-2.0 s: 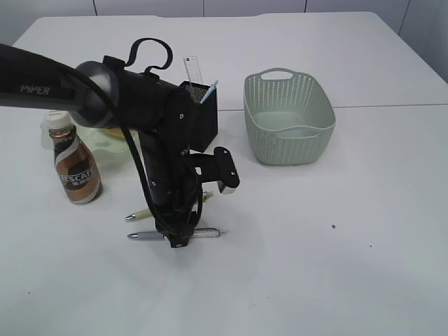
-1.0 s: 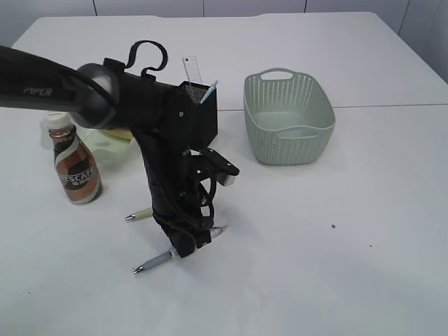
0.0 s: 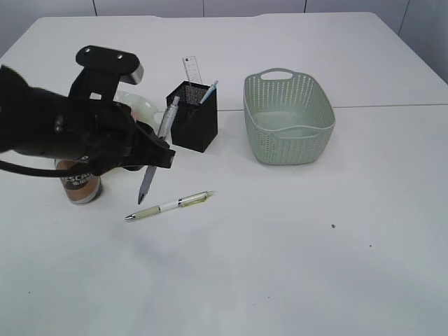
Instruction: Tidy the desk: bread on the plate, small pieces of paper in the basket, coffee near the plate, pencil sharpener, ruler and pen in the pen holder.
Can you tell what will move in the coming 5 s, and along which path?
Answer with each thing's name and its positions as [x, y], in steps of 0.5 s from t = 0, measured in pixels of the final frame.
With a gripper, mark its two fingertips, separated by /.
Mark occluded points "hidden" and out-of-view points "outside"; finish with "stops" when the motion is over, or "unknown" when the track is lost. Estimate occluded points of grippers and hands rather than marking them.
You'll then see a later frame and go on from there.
grey and white pen: [158, 150] [179, 72] [183, 34] [189, 60] [194, 87] [198, 108] stops
robot's left gripper: [160, 149]/[164, 150] [179, 74]/[183, 75] [185, 43]/[189, 44] [192, 66]/[196, 67] [190, 68]/[200, 70] [186, 71]/[202, 74] [167, 91]/[183, 97] [149, 155]/[158, 167] [171, 199]/[177, 213] [173, 200]/[178, 214] [171, 194]/[177, 208]

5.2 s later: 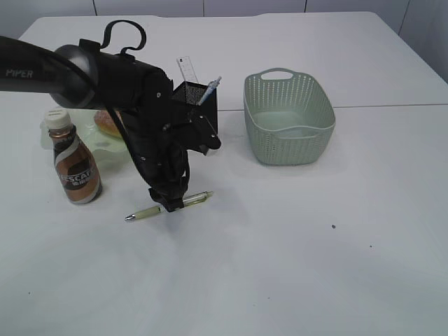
pale green and white pen: [169, 206] [169, 206] [169, 206] [169, 206] [169, 206] [169, 207] [170, 210] [187, 200] [191, 190] [174, 124] [179, 68]
robot's left gripper: [168, 193]/[174, 207] [170, 197]/[176, 209] [171, 198]/[176, 209] [170, 202]/[175, 213] [172, 202]/[177, 212] [173, 202]/[177, 212] [173, 209]/[174, 211] [193, 197]/[196, 199] [198, 182]/[201, 183] [175, 124]/[179, 125] [172, 48]/[176, 49]

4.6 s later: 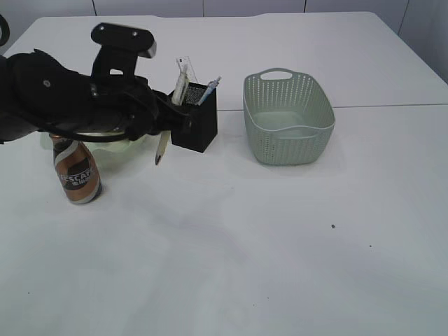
pale green and white pen: [171, 115] [180, 61] [187, 43] [191, 68] [192, 74] [199, 83] [197, 90] [196, 98] stops
robot's left gripper: [172, 113]/[176, 114] [175, 42]/[179, 43] [183, 39]/[186, 39] [193, 58]/[196, 58] [194, 63]/[197, 64] [192, 70]/[206, 71] [187, 61]/[206, 63] [193, 52]/[212, 56] [158, 90]/[175, 100] [89, 94]/[112, 104] [54, 40]/[82, 46]

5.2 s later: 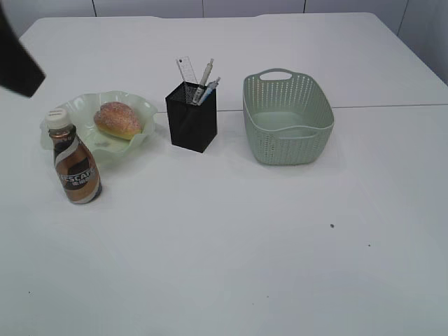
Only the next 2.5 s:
robot's left gripper: [11, 70]/[39, 76] outside outside stops

